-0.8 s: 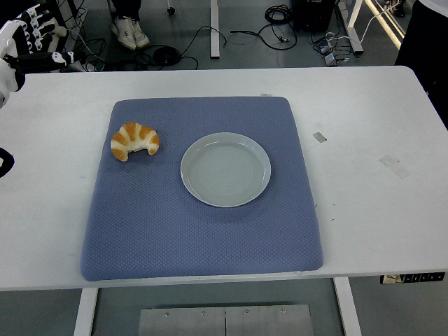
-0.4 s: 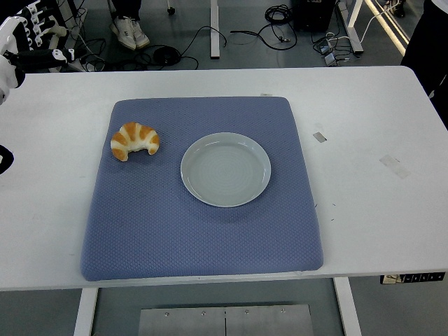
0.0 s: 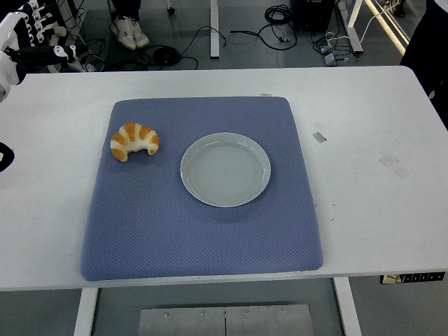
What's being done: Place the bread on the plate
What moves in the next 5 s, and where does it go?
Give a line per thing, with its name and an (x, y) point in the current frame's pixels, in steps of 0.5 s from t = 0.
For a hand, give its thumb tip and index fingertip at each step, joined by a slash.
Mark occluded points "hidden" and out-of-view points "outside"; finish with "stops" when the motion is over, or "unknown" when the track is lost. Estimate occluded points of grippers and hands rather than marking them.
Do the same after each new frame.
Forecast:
white and black robot hand: (86, 49)/(57, 0) (88, 47)/(58, 0) (91, 47)/(62, 0) (106, 68)/(83, 14) (128, 104)/(115, 46) (140, 131)/(136, 74) (140, 143)/(140, 89) (137, 150)/(138, 98) (137, 151)/(142, 100) (138, 153)/(145, 111) (142, 153)/(150, 126)

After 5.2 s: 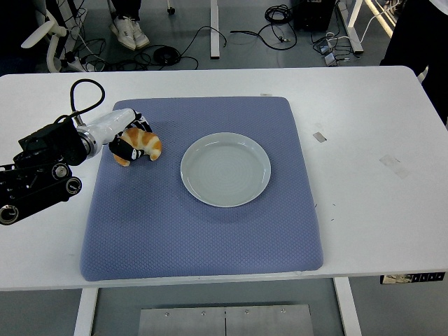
striped croissant bread: (137, 146) (138, 142) (153, 120) (190, 120) (214, 139) (215, 152) (215, 161) stops
white and black robot hand: (143, 153)/(151, 132) (145, 148)/(151, 128) (159, 126)/(166, 105) (196, 126)/(204, 104) (220, 145)/(230, 124) (221, 160)/(232, 139) (220, 170)/(235, 140) (223, 158)/(237, 114) (208, 107)/(210, 61) (156, 51)/(146, 13) (108, 28)/(90, 0)

